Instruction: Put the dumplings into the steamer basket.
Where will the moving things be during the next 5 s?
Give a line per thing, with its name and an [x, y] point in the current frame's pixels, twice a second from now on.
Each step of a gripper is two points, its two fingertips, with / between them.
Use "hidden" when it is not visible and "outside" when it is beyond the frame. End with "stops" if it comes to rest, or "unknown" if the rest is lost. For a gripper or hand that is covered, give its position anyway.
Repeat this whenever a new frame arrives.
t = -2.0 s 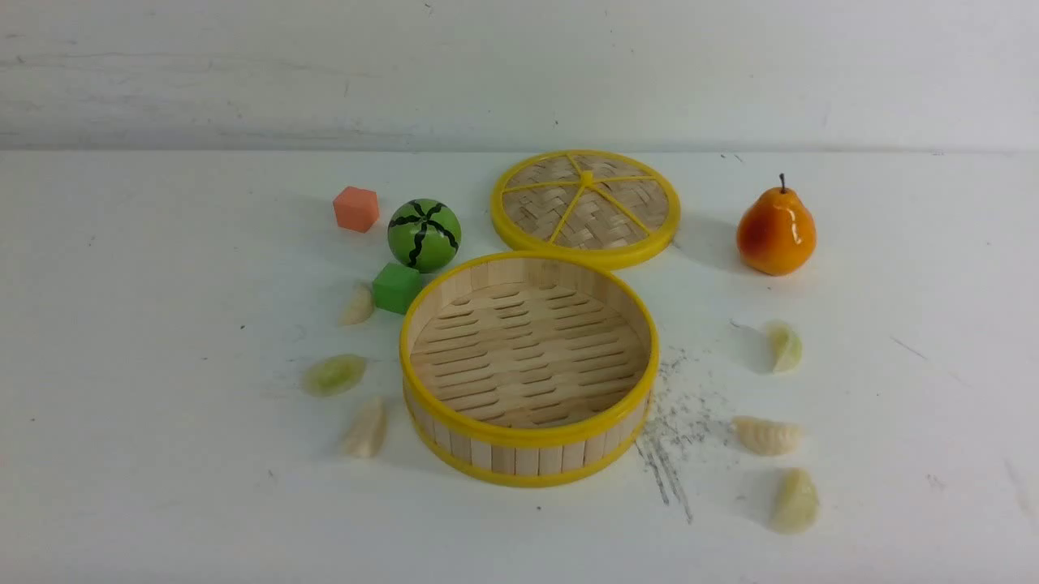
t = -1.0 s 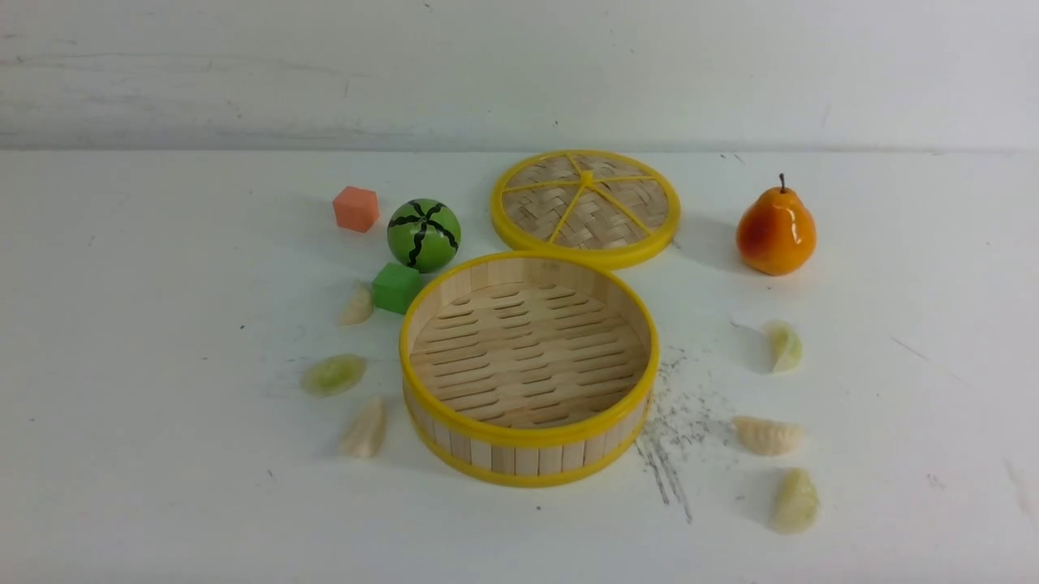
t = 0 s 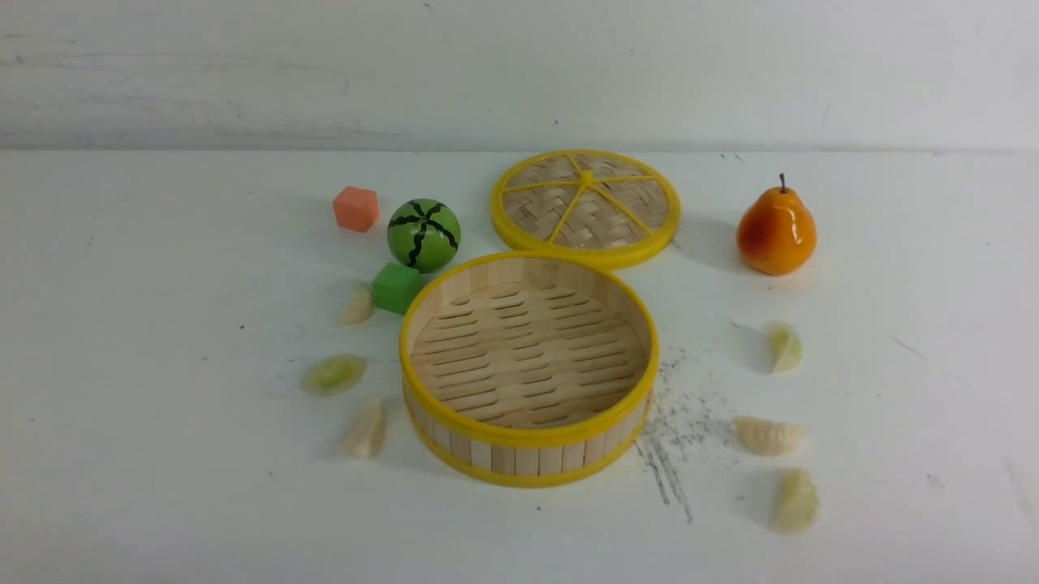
white dumpling: [357, 305] [357, 305] [357, 305] [357, 305] [357, 305] [357, 305] [355, 305] [381, 238] [458, 261] [501, 320] [504, 324]
robot's left gripper: outside outside outside [178, 375]/[178, 375] [306, 271]/[323, 269] [328, 284]/[368, 290] [353, 307]/[371, 311] [346, 250]/[366, 251] [501, 272]/[521, 272] [504, 323]/[528, 322] [451, 235]/[507, 240]
robot's right gripper: outside outside outside outside [911, 550]/[913, 549] [893, 539]/[896, 537] [893, 529]/[896, 527] [889, 527]/[894, 525] [882, 519]/[888, 517] stops

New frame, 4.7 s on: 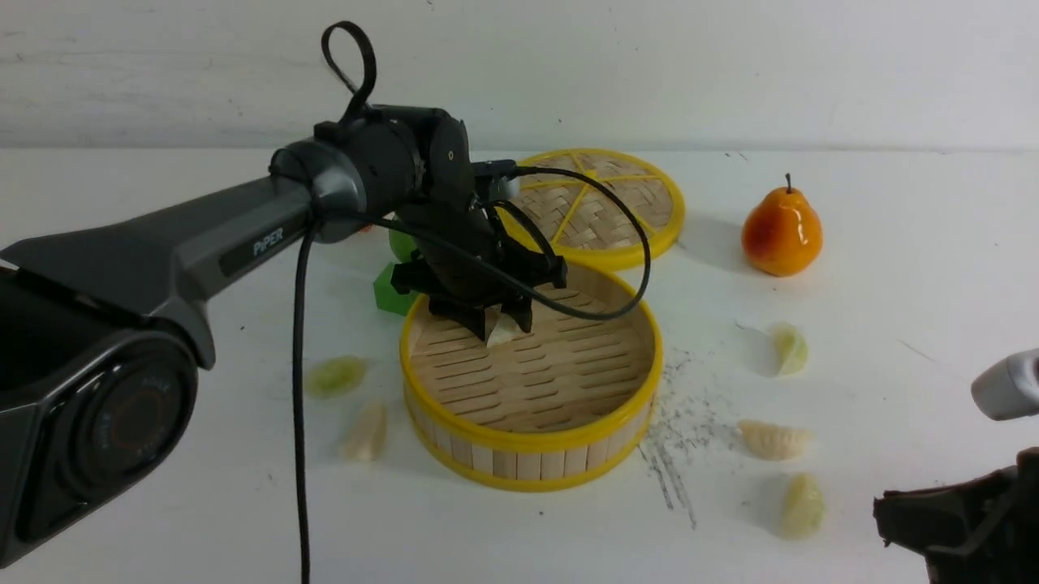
pale green dumpling: [334, 375] [334, 375] [334, 377] [333, 378] [340, 355] [398, 315] [474, 311] [473, 317] [473, 324] stops
robot's left gripper: [493, 322]/[537, 320] [340, 176]/[396, 189] [331, 350]/[367, 358] [341, 367]/[357, 370] [351, 313]/[364, 315] [391, 287]/[404, 288] [474, 283]/[487, 284] [467, 292]/[487, 293] [372, 94]/[419, 101] [313, 384]/[358, 389] [351, 414]/[393, 418]

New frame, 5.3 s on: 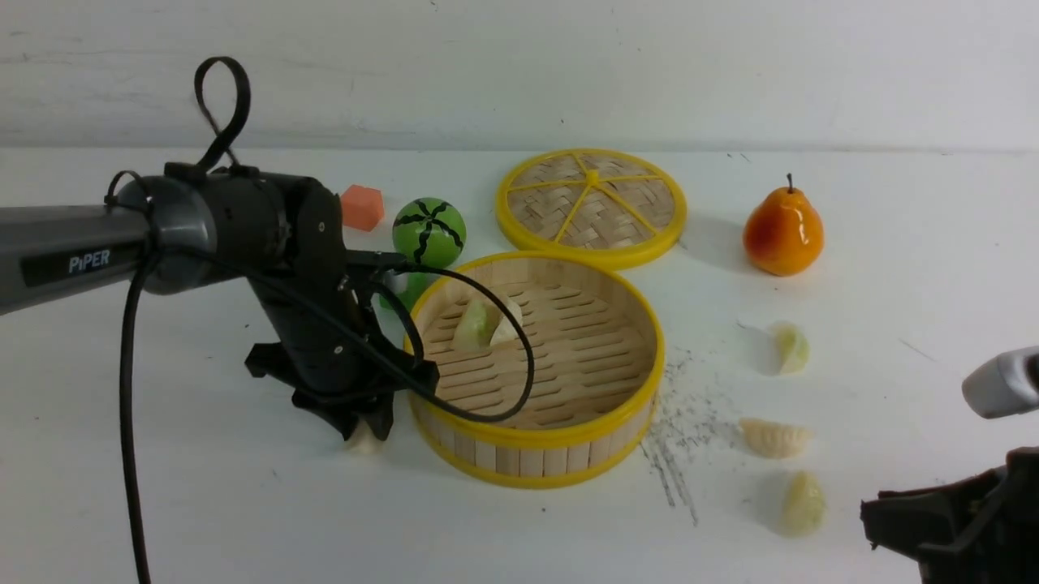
white dumpling: [365, 430] [367, 425] [364, 424] [356, 421] [420, 322] [609, 301] [594, 333] [593, 342] [595, 345] [597, 346] hidden
robot's left gripper: [363, 427]/[387, 430] [360, 365]/[360, 365] [359, 384]/[384, 387] [361, 426]/[393, 431] [440, 273]/[470, 267] [610, 297]/[637, 289] [597, 317]/[627, 312] [565, 297]/[623, 292] [604, 321]/[604, 321] [632, 330]/[632, 330] [603, 367]/[603, 367]

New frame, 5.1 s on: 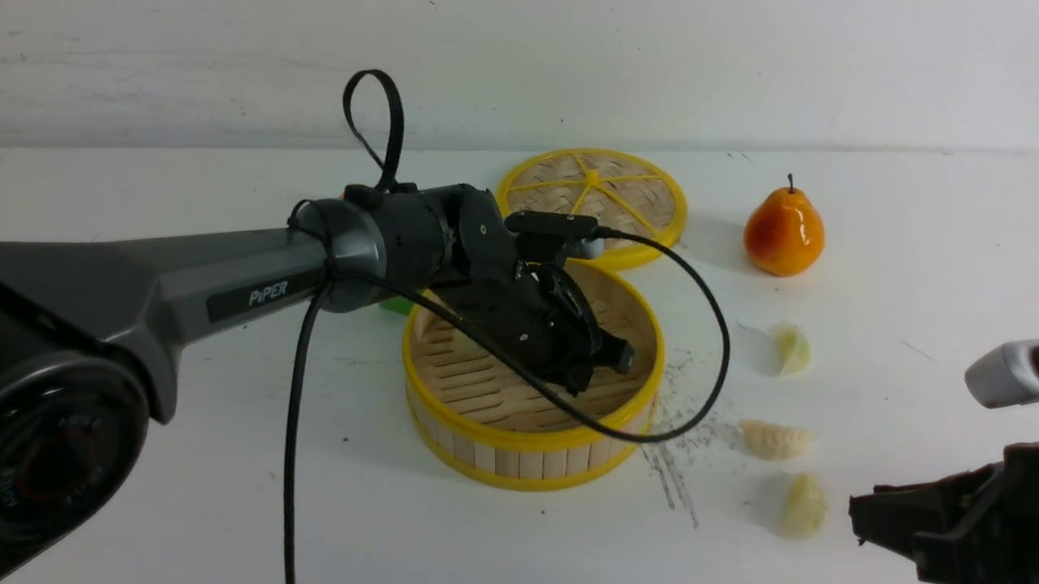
pale green dumpling: [802, 505] [802, 505] [802, 505] [802, 505] [802, 505] [802, 505] [802, 505] [802, 505] [802, 505] [788, 488] [746, 437]
robot's left gripper: [591, 378]/[591, 378] [603, 329]/[603, 329] [607, 325]/[607, 325] [595, 277]/[595, 277] [609, 362]/[609, 362] [639, 348]/[639, 348] [607, 353]/[607, 353] [636, 252]/[636, 252] outside outside outside
robot's right gripper: [852, 518]/[875, 512] [852, 517]/[876, 511] [849, 513]/[873, 508] [849, 513]/[873, 507] [845, 509]/[871, 504] [844, 508]/[871, 503] [843, 509]/[871, 503] [843, 509]/[871, 503] [844, 477]/[885, 477] [783, 467]/[839, 468] [772, 510]/[795, 512]

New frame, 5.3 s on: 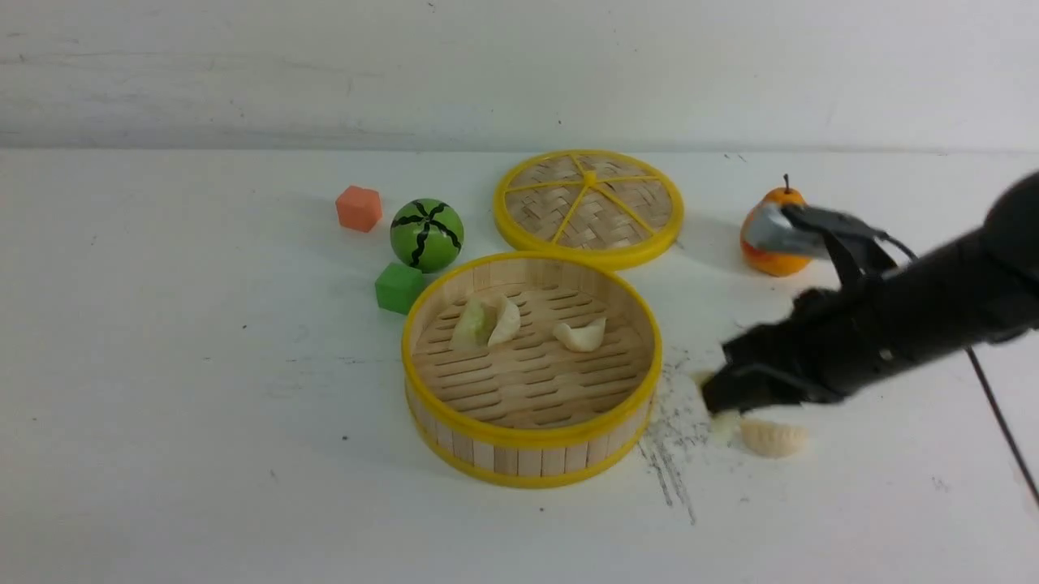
white dumpling: [581, 336] [581, 336] hidden [581, 336] [581, 335] [578, 334] [575, 333] [576, 334] [550, 334] stops
pale green dumpling: [718, 404] [523, 377] [484, 387] stops
robot's right gripper: [714, 410]/[735, 410] [465, 355]/[487, 352] [507, 374]/[546, 367] [652, 332]/[653, 331] [604, 320]/[604, 320] [593, 326]/[594, 326] [527, 307]/[529, 305] [596, 312]/[600, 310] [540, 324]/[544, 321] [535, 302]/[542, 298] [736, 270]/[775, 260]

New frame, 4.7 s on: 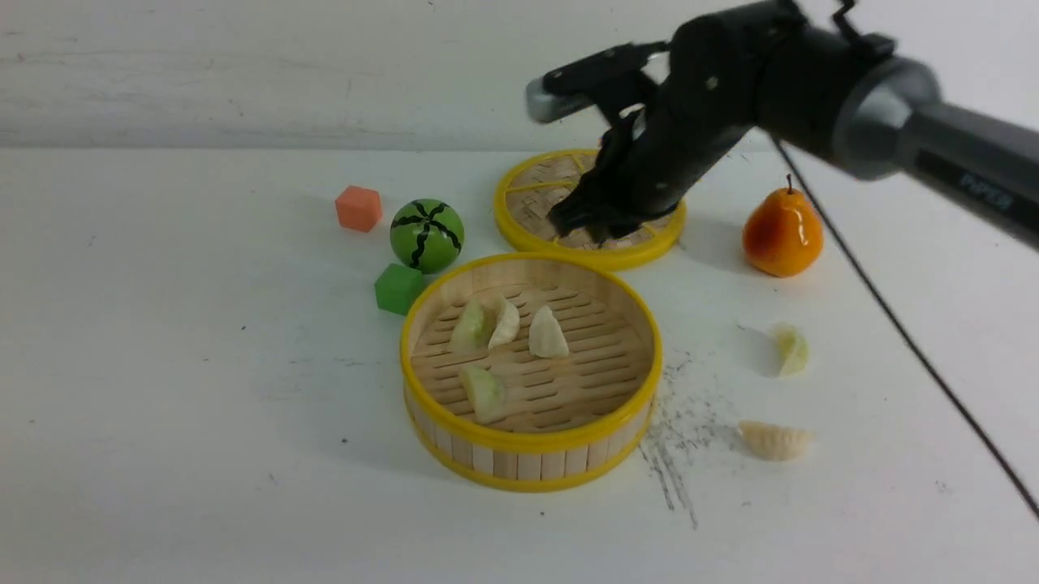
pale green dumpling: [787, 347] [787, 347] [785, 355] [667, 278] [558, 358] [534, 385] [529, 388] stops
cream pleated dumpling: [774, 440] [774, 440] [774, 440] [774, 440] [774, 440] [774, 440] [774, 440] [774, 440] [771, 443] [779, 453] [787, 456]
robot's right gripper: [594, 234]/[613, 225] [756, 324]/[797, 324] [764, 360]/[791, 360] [662, 256]/[685, 254] [506, 377]/[526, 367] [509, 388]/[534, 375] [561, 316]/[599, 295] [746, 307]/[780, 283] [778, 452]/[807, 430] [735, 435]/[759, 412] [743, 453]/[768, 437]

